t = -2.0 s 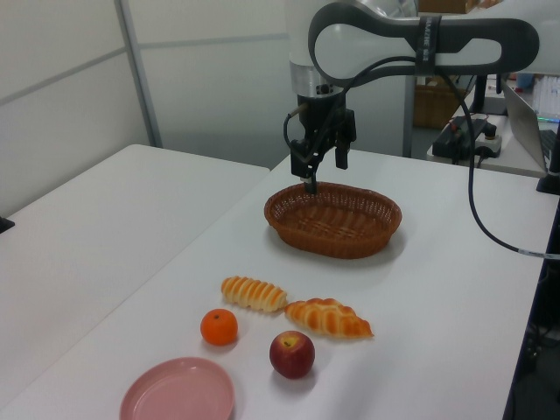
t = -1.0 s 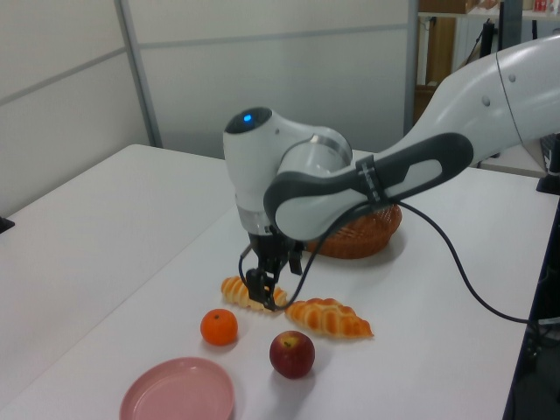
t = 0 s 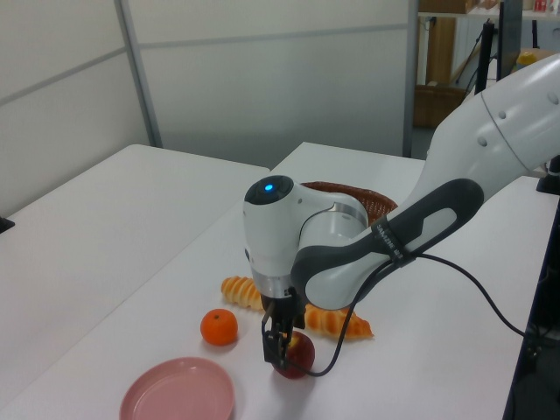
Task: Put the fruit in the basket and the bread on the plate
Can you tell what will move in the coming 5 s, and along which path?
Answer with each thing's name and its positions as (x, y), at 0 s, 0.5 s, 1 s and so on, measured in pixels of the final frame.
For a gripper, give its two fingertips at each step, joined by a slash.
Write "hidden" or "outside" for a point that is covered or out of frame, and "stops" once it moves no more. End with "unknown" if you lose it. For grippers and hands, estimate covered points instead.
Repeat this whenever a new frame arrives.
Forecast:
red apple: (292, 354) (293, 354) (291, 346) (287, 219) (337, 177) (338, 208) (333, 216) stops
striped bread roll: (254, 294) (254, 294) (254, 294) (254, 294) (254, 294) (254, 294) (254, 294) (254, 294) (254, 294) (253, 292) (248, 280)
gripper: (298, 328)/(281, 366) (302, 331)/(285, 367) (302, 331)/(287, 365) (299, 213)/(273, 231) (352, 170)/(327, 184) (353, 210)/(331, 224) (346, 204)/(321, 219) (308, 208)/(282, 225) (279, 272)/(252, 294) (276, 283)/(251, 306) (264, 288)/(252, 299)

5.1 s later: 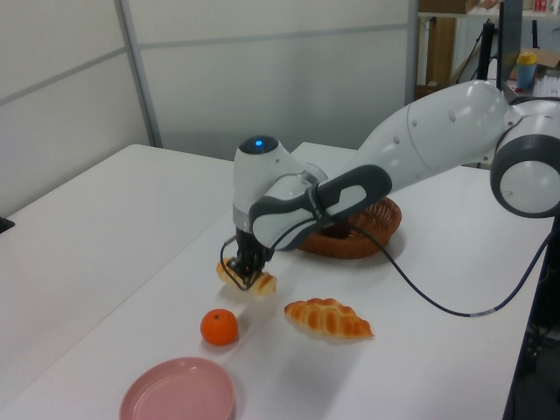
striped bread roll: (247, 276) (222, 290) (192, 350) (180, 388) (176, 402) (171, 409) stops
orange: (219, 326) (219, 326) (219, 326) (219, 326) (219, 326) (219, 326) (219, 326) (219, 326) (219, 326) (219, 325) (236, 280)
gripper: (257, 278)/(248, 285) (228, 288)/(222, 292) (197, 354)/(192, 359) (185, 388)/(179, 394) (190, 388)/(168, 411) (186, 362)/(147, 399) (214, 301)/(179, 329) (244, 285)/(214, 310) (239, 309)/(211, 336) (230, 316)/(207, 341) (227, 302)/(203, 324)

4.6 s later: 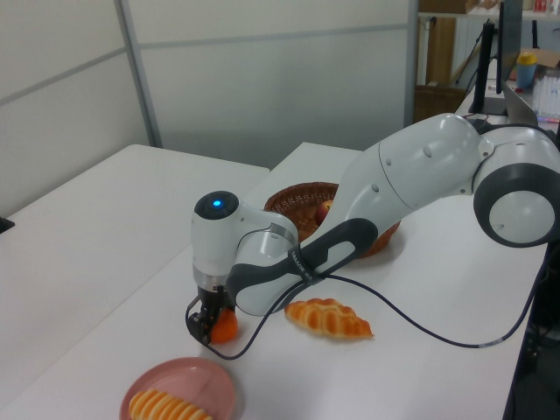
orange: (219, 325) (240, 267) (274, 215) (302, 200) (300, 220) (300, 224) hidden hidden hidden (300, 224) (300, 224)
gripper: (228, 316)/(206, 340) (235, 285)/(209, 304) (290, 207)/(266, 221) (308, 193)/(287, 205) (310, 204)/(286, 219) (305, 203)/(280, 220) (306, 253)/(285, 279) (317, 307)/(298, 336) (331, 291)/(311, 318) (343, 295)/(327, 325) (341, 305)/(331, 323)

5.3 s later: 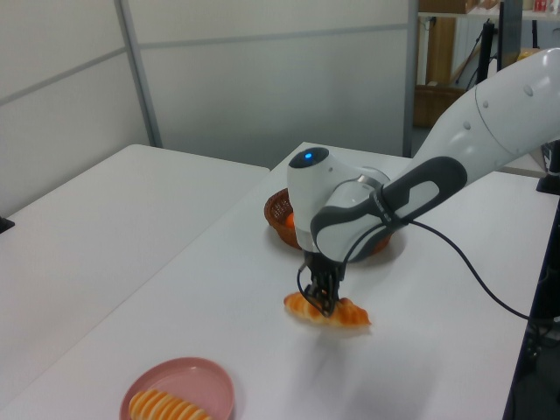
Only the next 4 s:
golden croissant: (326, 310) (270, 283) (208, 342) (197, 378) stops
gripper: (334, 302)/(328, 310) (280, 277)/(274, 282) (218, 333)/(211, 339) (203, 377)/(196, 383) (203, 338)/(175, 360) (261, 267)/(229, 297) (337, 195)/(310, 219) (350, 188)/(322, 210) (347, 190)/(320, 212)

